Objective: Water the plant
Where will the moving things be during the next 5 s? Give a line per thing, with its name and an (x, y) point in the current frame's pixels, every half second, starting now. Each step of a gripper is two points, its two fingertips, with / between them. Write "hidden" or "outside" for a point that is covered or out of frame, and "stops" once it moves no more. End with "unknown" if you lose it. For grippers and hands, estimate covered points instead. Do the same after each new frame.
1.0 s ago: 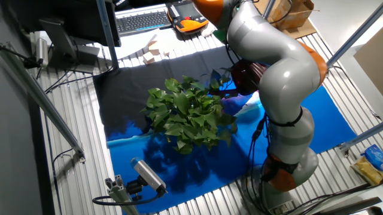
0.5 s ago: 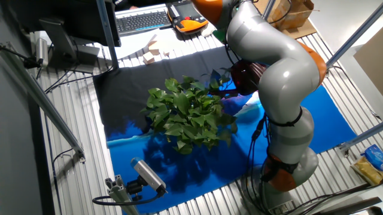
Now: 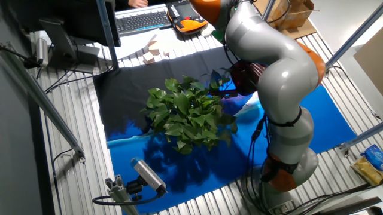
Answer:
dark red watering can: (242, 78) (244, 78) (245, 78) (247, 78) (246, 79) (247, 81) (245, 87) (245, 90) (244, 93) stops
gripper: (250, 56)/(255, 61) (249, 56)/(256, 61) (249, 57)/(257, 61) (251, 57)/(259, 61) (249, 59)/(257, 62) (248, 61)/(256, 64) (248, 67)/(255, 69) (247, 71)/(255, 73) (246, 74)/(254, 77) stops

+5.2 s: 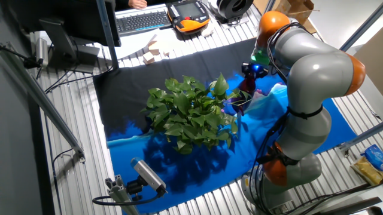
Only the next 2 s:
gripper: (245, 77)/(252, 79) (245, 77)/(252, 79) (244, 76)/(253, 79) (247, 71)/(255, 74) (252, 68)/(255, 68)

